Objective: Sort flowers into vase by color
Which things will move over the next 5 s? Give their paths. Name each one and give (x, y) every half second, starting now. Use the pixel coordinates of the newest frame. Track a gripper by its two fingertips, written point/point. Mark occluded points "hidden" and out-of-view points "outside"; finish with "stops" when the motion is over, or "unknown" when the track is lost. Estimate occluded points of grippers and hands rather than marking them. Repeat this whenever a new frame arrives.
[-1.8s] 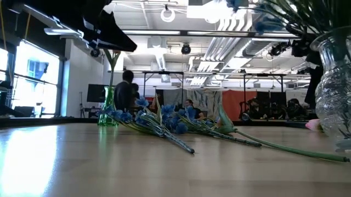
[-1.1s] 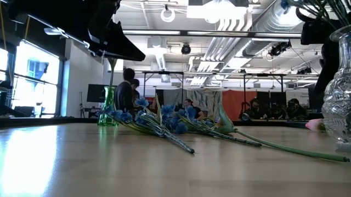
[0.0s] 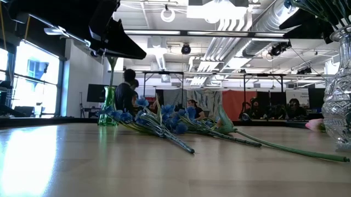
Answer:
clear glass vase: (348, 89) (348, 89) (348, 89) (348, 89) (348, 88) (335, 89) (303, 91) (272, 94) (257, 100) (253, 107) (253, 107)
blue flower bunch: (340, 15) (340, 15) (340, 15) (340, 15) (341, 14) (332, 18) (305, 28) (279, 39) (263, 50) (254, 60) (253, 60)
robot's right gripper: (280, 28)/(284, 35) (317, 43)/(309, 52) outside outside outside/(329, 70) outside/(332, 68) (294, 80)/(290, 79) (262, 74)/(264, 76) (250, 87)/(253, 89) (246, 95)/(251, 96) (245, 93)/(250, 93)

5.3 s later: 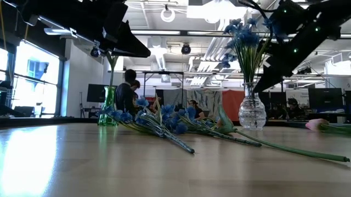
blue flower bunch: (201, 126) (201, 126) (201, 126) (201, 126) (201, 126) (200, 126) (199, 126) (197, 126) (202, 94) (252, 25) hidden
blue flower bunch: (146, 125) (146, 125) (146, 125) (146, 125) (146, 125) (146, 125) (146, 125) (146, 125) (121, 133) (110, 134) (110, 134)
pink tulip: (263, 137) (263, 137) (263, 137) (263, 137) (263, 137) (264, 137) (264, 137) (265, 137) (269, 129) stops
small blue blossom: (180, 128) (180, 128) (180, 128) (180, 128) (180, 128) (180, 128) (180, 128) (179, 128) (166, 129) stops
robot's left gripper: (148, 55)/(150, 54) (148, 58)/(150, 57) (151, 63)/(153, 63) (150, 61)/(152, 60) (146, 59)/(148, 58) (142, 55)/(144, 53) (119, 51)/(120, 48) (122, 57)/(124, 54) (123, 66)/(125, 63) (142, 26)/(142, 22) outside
robot's right gripper: (255, 92)/(259, 91) (253, 74)/(257, 76) (281, 42)/(286, 51) (293, 25)/(289, 42) (324, 19)/(308, 42) (256, 68)/(255, 84) (193, 107)/(209, 110) (203, 135)/(212, 133) (227, 110)/(227, 110) (243, 4)/(243, 4) outside

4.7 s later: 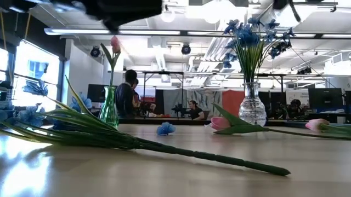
blue flower bunch: (291, 4) hidden hidden (265, 2) (253, 1) (231, 6) (207, 14) (207, 14) (212, 11) (236, 10) (261, 8)
robot's left gripper: (162, 9)/(162, 4) outside outside outside outside (221, 25)/(221, 25) (218, 40)/(218, 40) (219, 40)/(219, 40) (217, 44)/(218, 43) (196, 72)/(201, 72) (197, 70)/(203, 70)
robot's right gripper: outside outside outside outside outside outside (211, 8)/(211, 23) (205, 8)/(204, 20) (212, 1)/(212, 2) (261, 27)/(261, 27) (270, 26)/(270, 26)

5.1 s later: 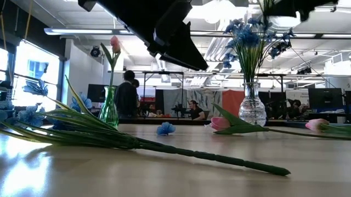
clear glass vase: (252, 107) (252, 107) (252, 107) (238, 107) (234, 107) (232, 107) (227, 107) (223, 107) stops
blue flower bunch: (252, 60) (251, 61) (250, 61) (236, 64) (234, 64) (231, 64) (227, 64) (223, 65) stops
blue flower bunch: (265, 8) (260, 19) (254, 30) (251, 41) (248, 42) (245, 42) (241, 43) (238, 44) stops
robot's left gripper: (199, 68)/(204, 68) (200, 67)/(205, 67) (200, 67)/(206, 67) (201, 67)/(206, 66) (201, 67)/(207, 66) (201, 66)/(207, 65) (201, 66)/(206, 65) (196, 60)/(202, 59) (178, 67)/(183, 68) (170, 75)/(175, 77) (170, 78)/(174, 80)
robot's right gripper: (264, 15)/(264, 15) (253, 31)/(253, 31) (250, 48)/(250, 48) (251, 66)/(252, 66) (250, 50)/(251, 51) (244, 64)/(244, 65) (246, 62)/(247, 62) (248, 54)/(248, 54) (252, 90)/(255, 91) (254, 70)/(256, 72) (288, 70)/(287, 73)

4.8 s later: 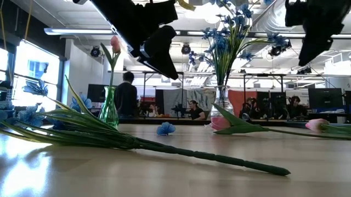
clear glass vase: (222, 107) (222, 107) (222, 107) (231, 107) (239, 107) (243, 107) (247, 106) (251, 106) (255, 106) (256, 106) (259, 105)
blue flower bunch: (222, 65) (222, 65) (222, 65) (230, 65) (238, 65) (241, 64) (247, 62) (256, 59) (262, 57) (264, 56) (265, 56)
blue flower bunch: (236, 45) (236, 45) (236, 45) (242, 45) (246, 46) (248, 46) (254, 42) (261, 37) (267, 33) (266, 32) (267, 43)
robot's left gripper: (171, 75)/(176, 77) (171, 90)/(175, 93) (198, 79)/(202, 79) (219, 91)/(228, 90) (232, 95)/(242, 94) (243, 99)/(254, 98) (258, 96)/(263, 95) (257, 98)/(264, 98) (256, 98)/(263, 97) (258, 97)/(265, 97) (266, 91)/(273, 91)
robot's right gripper: (302, 61)/(302, 66) (251, 72)/(255, 74) (235, 64)/(239, 66) (242, 67)/(244, 71) (260, 66)/(259, 74) (281, 67)/(275, 79) (281, 63)/(276, 74) (280, 46)/(278, 53) (273, 58)/(278, 57) (262, 43)/(267, 45) (266, 52)/(266, 52)

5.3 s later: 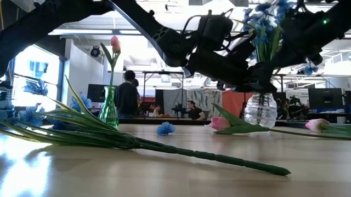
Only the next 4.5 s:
clear glass vase: (261, 105) (248, 105) (236, 105) (229, 105) stops
blue flower bunch: (266, 56) (253, 59) (241, 63) (233, 65) stops
blue flower bunch: (269, 53) (258, 55) (247, 58) (240, 59) stops
robot's left gripper: (265, 89)/(272, 89) (250, 94)/(257, 93) (233, 91)/(239, 90) (228, 96)/(238, 95) (225, 91)/(237, 91) (192, 75)/(201, 81) (139, 58)/(146, 68) (119, 79)/(129, 86) (174, 73)/(183, 71) (175, 73)/(183, 72)
robot's right gripper: (269, 69)/(270, 69) (277, 42)/(279, 51) (304, 55)/(301, 66) (322, 81)/(313, 93) (317, 81)/(310, 92) (312, 83)/(306, 92) (297, 75)/(294, 83) (287, 97)/(277, 100) (264, 137)/(263, 134) (239, 93)/(239, 94)

